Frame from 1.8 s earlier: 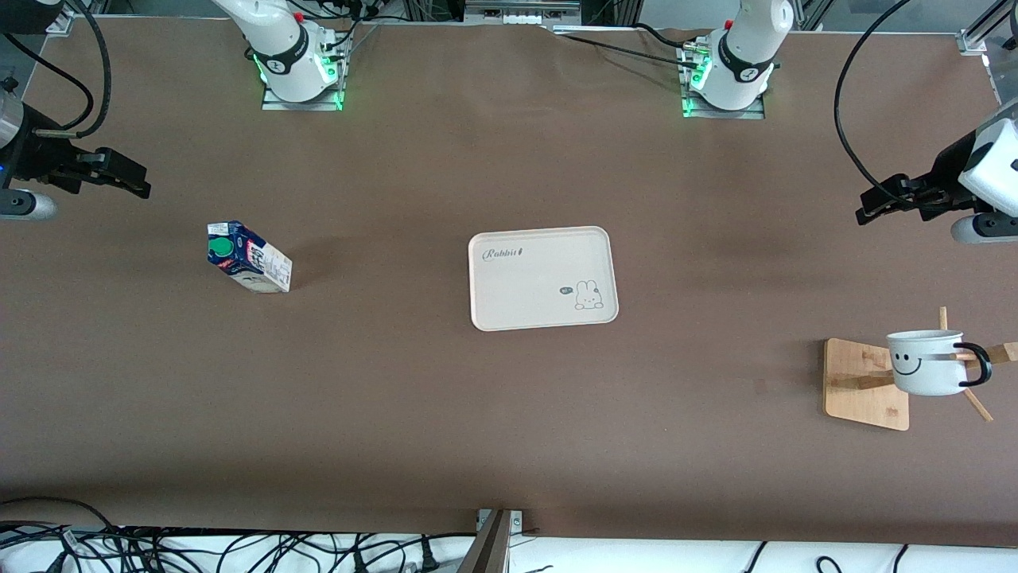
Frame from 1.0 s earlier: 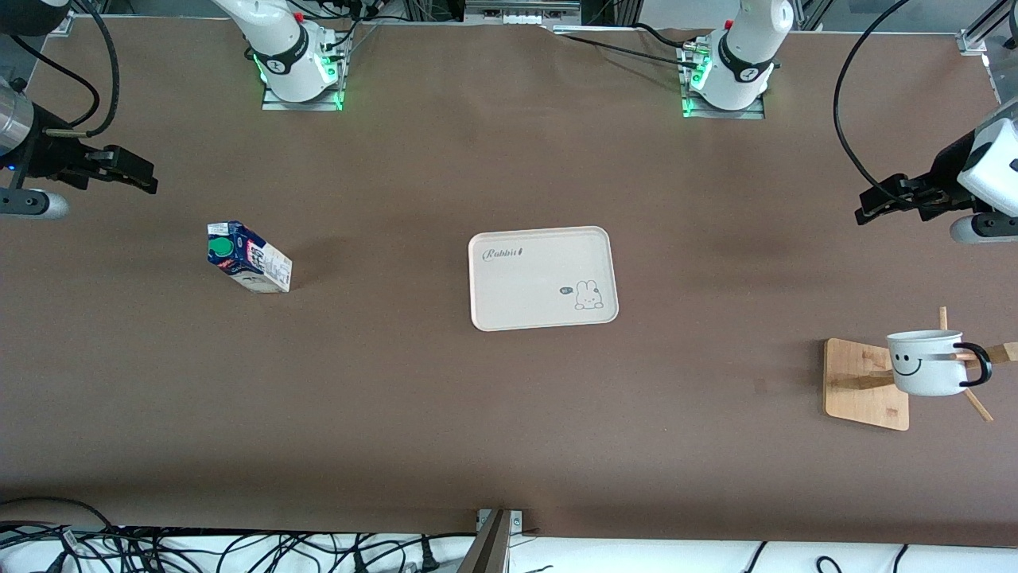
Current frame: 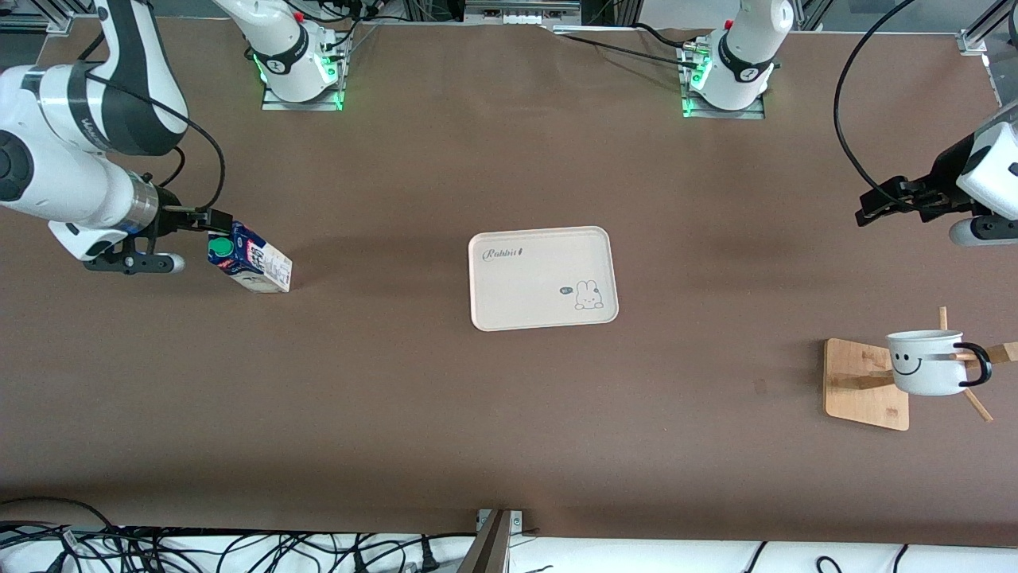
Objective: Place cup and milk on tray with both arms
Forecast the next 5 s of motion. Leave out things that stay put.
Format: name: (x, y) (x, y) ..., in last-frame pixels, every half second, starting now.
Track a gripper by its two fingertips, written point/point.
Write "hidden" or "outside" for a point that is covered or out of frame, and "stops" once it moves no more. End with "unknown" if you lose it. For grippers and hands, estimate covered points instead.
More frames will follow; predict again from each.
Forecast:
blue and white milk carton: (250, 258) (250, 258) (250, 258) (250, 258) (250, 258) (238, 270) (254, 274) (346, 263) (425, 255) (455, 259) (483, 263)
robot's left gripper: (859, 220)/(918, 217) (858, 247)/(916, 243) (858, 275)/(913, 270) (849, 303)/(906, 301) (847, 332)/(902, 329) (857, 337)/(912, 334) (869, 343)/(901, 341) (883, 344)/(896, 344) stops
robot's right gripper: (176, 226)/(226, 229) (192, 236)/(239, 238) (199, 239)/(246, 241) (203, 241)/(249, 242) (216, 243)/(244, 243) (208, 253)/(234, 253) (216, 251)/(243, 250) (306, 234)/(335, 228) (397, 224)/(426, 221) (452, 222)/(480, 222) (483, 235)/(509, 235)

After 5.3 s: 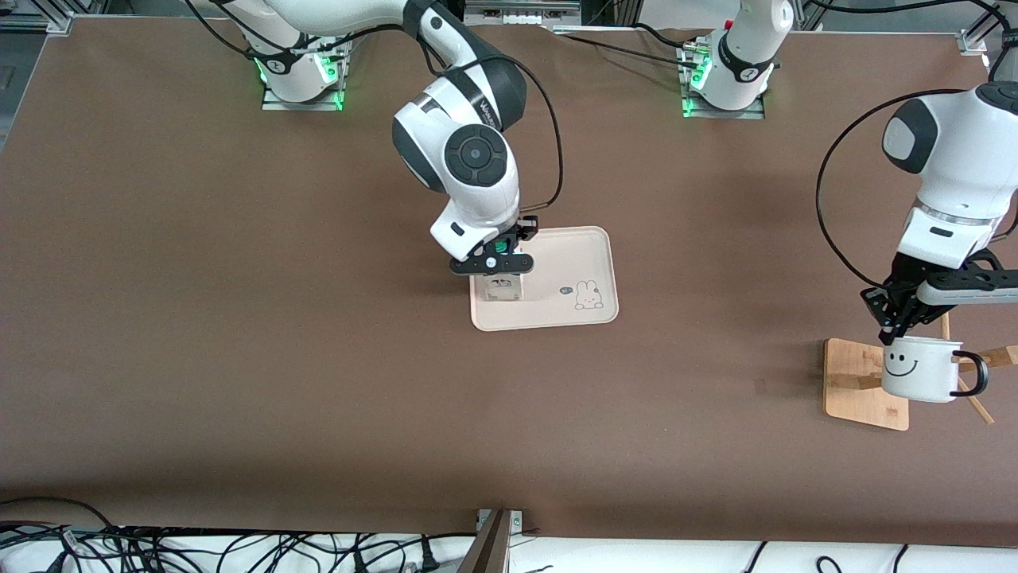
white smiley cup: (926, 369) (919, 365) (903, 356) (846, 334) (757, 305) (670, 283) (627, 274) (602, 267) (591, 266) stops
robot's left gripper: (885, 342)/(889, 342) (882, 336)/(886, 336) (874, 327)/(878, 327) (823, 305)/(827, 305) (738, 271)/(742, 272) (658, 244)/(662, 245) (586, 234)/(589, 235) (575, 233)/(578, 234) (574, 235)/(581, 236) (578, 247)/(589, 249) (611, 255)/(651, 259)
robot's right gripper: (484, 243)/(510, 242) (479, 241)/(504, 241) (474, 238)/(510, 238) (448, 233)/(497, 236) (369, 210)/(426, 220) (249, 219)/(307, 230) (127, 211)/(182, 229) (83, 212)/(144, 222) (52, 197)/(118, 203) stops

